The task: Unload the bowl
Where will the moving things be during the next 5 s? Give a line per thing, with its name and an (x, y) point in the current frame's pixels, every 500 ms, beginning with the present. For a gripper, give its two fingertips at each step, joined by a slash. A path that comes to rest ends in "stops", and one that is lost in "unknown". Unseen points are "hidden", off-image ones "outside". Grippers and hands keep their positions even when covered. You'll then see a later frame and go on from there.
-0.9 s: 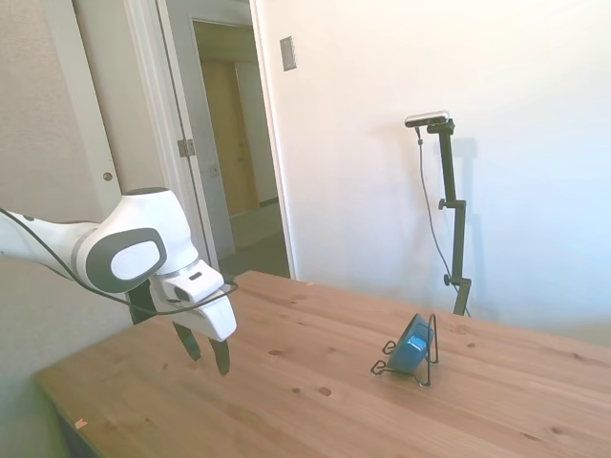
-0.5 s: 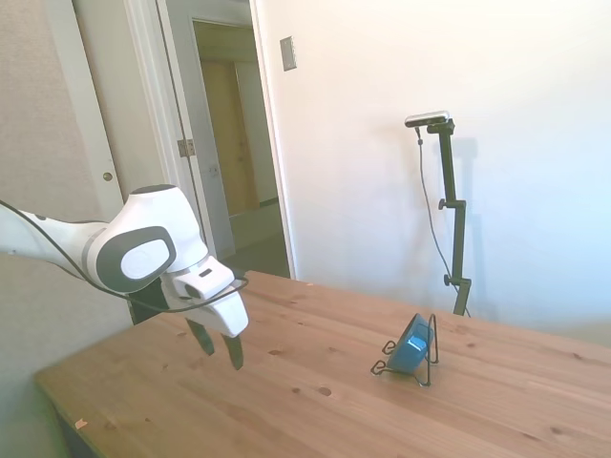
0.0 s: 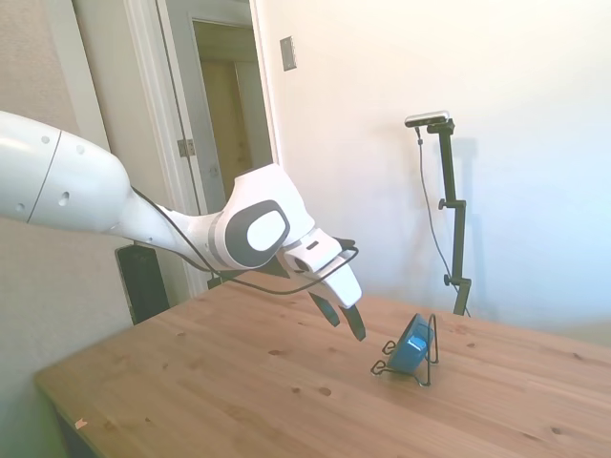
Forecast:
blue bowl: (411, 344) (411, 344) (411, 344) (411, 344) (411, 344) (411, 344) (411, 344) (411, 344) (404, 330) (358, 310) (299, 320)
gripper: (347, 340)/(323, 326) (395, 329)/(374, 318) (409, 335)/(389, 325) (419, 345)/(399, 335) (426, 346)/(406, 338) (426, 347)/(410, 341) (424, 348)/(415, 345) (418, 347)/(418, 347) (418, 338)/(418, 338) (366, 308)/(366, 308) (306, 321)/(306, 321)

